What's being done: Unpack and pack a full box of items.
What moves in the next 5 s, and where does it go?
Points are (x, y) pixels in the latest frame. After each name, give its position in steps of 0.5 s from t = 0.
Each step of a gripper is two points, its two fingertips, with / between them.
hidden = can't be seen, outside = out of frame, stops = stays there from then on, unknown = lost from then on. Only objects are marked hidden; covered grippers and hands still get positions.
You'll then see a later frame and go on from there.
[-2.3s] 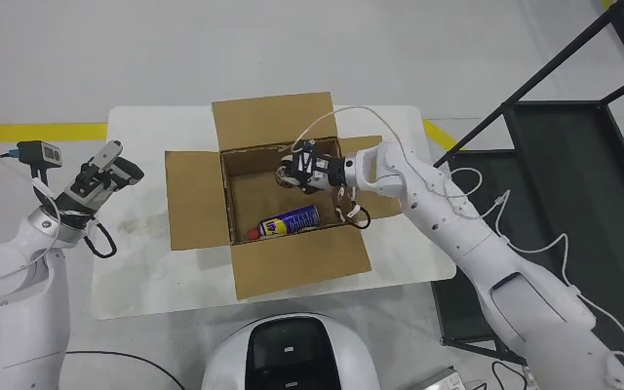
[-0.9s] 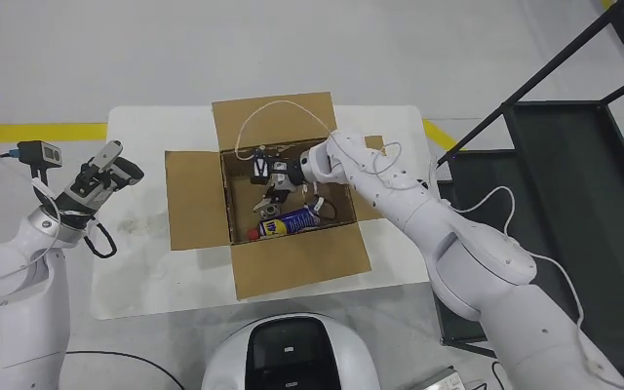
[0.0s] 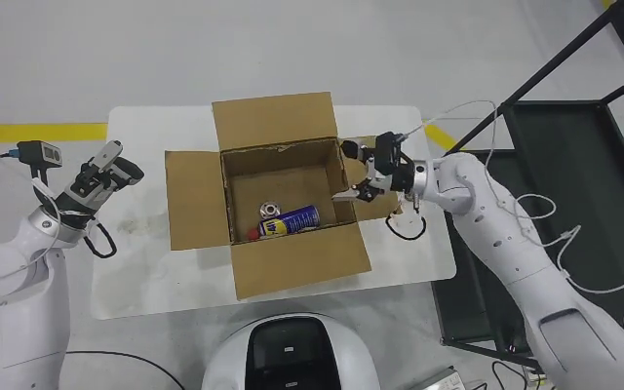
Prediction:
metal pipe tee fitting: hidden hidden (416, 190) (416, 190) (416, 191) (414, 192) (422, 175) (400, 144) (368, 142) (341, 155) (312, 171)
robot's right gripper: (333, 202)/(340, 145) (349, 200)/(358, 143) (388, 187)/(414, 149) (406, 193)/(438, 167) (402, 201)/(434, 179) (398, 197)/(422, 183) (410, 175)/(421, 170) (401, 134)/(410, 122) (348, 158)/(355, 140) (348, 156)/(355, 138) (297, 182)/(299, 164)

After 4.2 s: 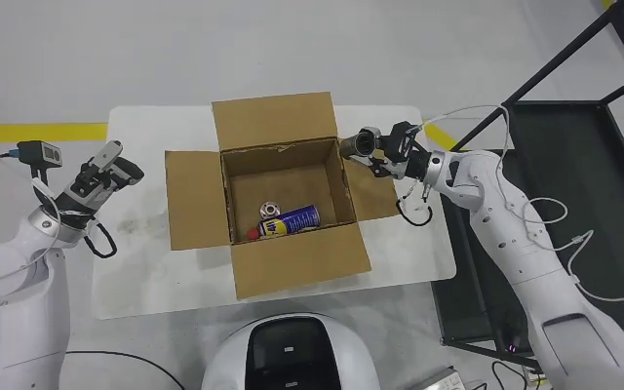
metal pipe tee fitting: (358, 145) (329, 161) (300, 177) (296, 189) (303, 194) (310, 200) (313, 202) stops
robot's left gripper: (138, 160)/(115, 144) (138, 160)/(115, 144) (138, 160)/(115, 144) (138, 160)/(115, 144) (138, 160)/(115, 144) (132, 167)/(112, 146) (157, 178)/(140, 153) (174, 180)/(160, 157) (179, 173)/(161, 151) (222, 160)/(211, 140) (244, 173)/(243, 157)
robot's right gripper: (349, 158)/(355, 140) (325, 163)/(330, 145) (290, 192)/(291, 175) (283, 200)/(285, 185) (284, 209)/(288, 174) (274, 205)/(275, 154) (288, 203)/(291, 155) (286, 206)/(289, 158) (343, 170)/(343, 149) (410, 144)/(400, 154) (396, 161)/(387, 177)

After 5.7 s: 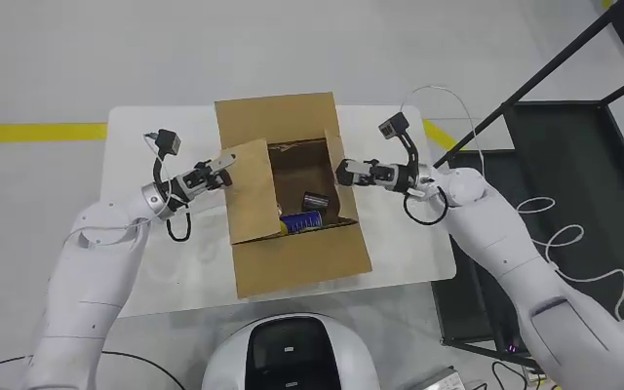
robot's left gripper: (232, 170)/(232, 156) (221, 169)/(217, 156) (195, 154)/(190, 144) (195, 154)/(189, 144) (195, 131)/(197, 118) (202, 126)/(206, 113) (206, 131)/(217, 119) (218, 126)/(236, 116) (225, 120)/(240, 110) (229, 116)/(240, 111) (232, 126)/(245, 129)
robot's right gripper: (350, 164)/(336, 169) (310, 179)/(320, 174) (320, 169)/(327, 167) (324, 166)/(328, 165) (305, 152)/(311, 160) (330, 170)/(333, 180) (324, 177)/(331, 184) (371, 170)/(363, 190) (387, 175)/(375, 198) (389, 173)/(376, 198) (369, 159)/(361, 188)

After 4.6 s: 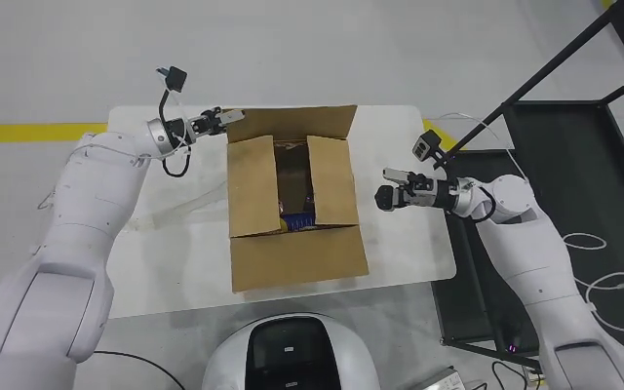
robot's left gripper: (231, 117)/(242, 113) (232, 130)/(247, 135) (225, 128)/(239, 134) (231, 121)/(239, 127) (178, 100)/(186, 100) (188, 104)/(200, 103) (202, 104)/(215, 101) (205, 101)/(219, 96) (215, 102)/(225, 97) (213, 109)/(223, 102) (225, 115)/(241, 110)
robot's right gripper: (387, 170)/(374, 196) (364, 155)/(357, 185) (325, 159)/(329, 189) (318, 149)/(317, 180) (270, 170)/(280, 198) (267, 177)/(280, 205) (273, 176)/(287, 203) (273, 179)/(280, 211) (269, 185)/(280, 216) (273, 187)/(284, 219) (274, 186)/(285, 218)

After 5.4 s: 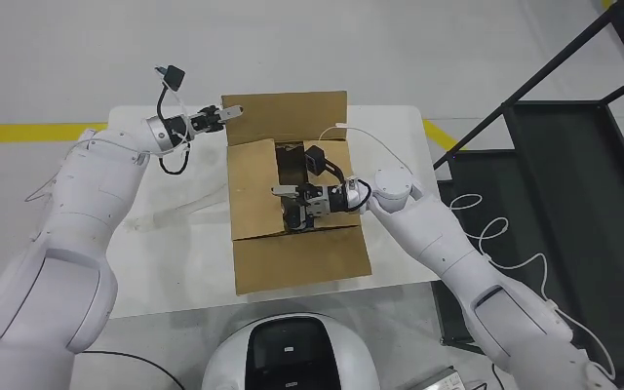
cardboard box: (294, 193) (297, 189) (297, 193) (297, 196) (298, 199) (299, 201) (300, 202) stops
robot's left gripper: (226, 115)/(241, 110) (230, 111)/(246, 110) (228, 109)/(248, 104) (238, 115)/(259, 108) (242, 122)/(258, 123) (248, 115)/(265, 122) (256, 107)/(272, 117) (263, 113)/(277, 123) (264, 130)/(281, 143) (265, 149)/(283, 164) (264, 149)/(282, 162)
robot's right gripper: (274, 186)/(285, 218) (293, 176)/(296, 209) (351, 151)/(333, 187) (408, 136)/(374, 175) (402, 142)/(371, 182) (398, 140)/(368, 180) (398, 140)/(368, 179) (394, 140)/(365, 180) (396, 140)/(371, 177) (389, 150)/(372, 185) (391, 149)/(374, 183)

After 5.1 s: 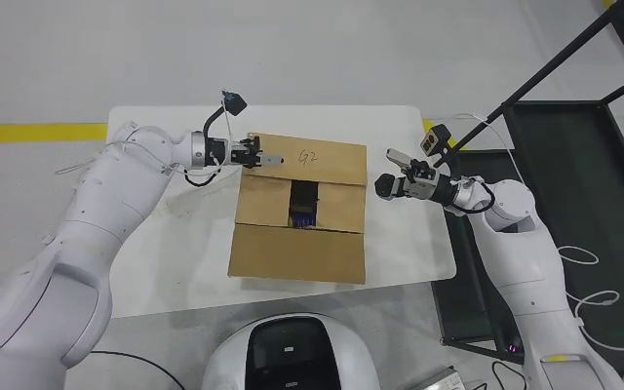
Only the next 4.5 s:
cardboard box: (301, 206) (301, 206) (301, 204) (301, 194) (301, 188) stops
robot's left gripper: (264, 149)/(282, 162) (264, 149)/(282, 162) (264, 149)/(282, 162) (264, 149)/(282, 162) (264, 149)/(282, 162) (264, 149)/(282, 162) (265, 144)/(281, 157) (231, 146)/(245, 155) (216, 167)/(215, 159) (215, 167)/(214, 158)
robot's right gripper: (391, 149)/(374, 183) (386, 183)/(377, 212) (363, 223)/(361, 260) (374, 190)/(354, 234) (364, 160)/(345, 200) (361, 147)/(351, 183) stops

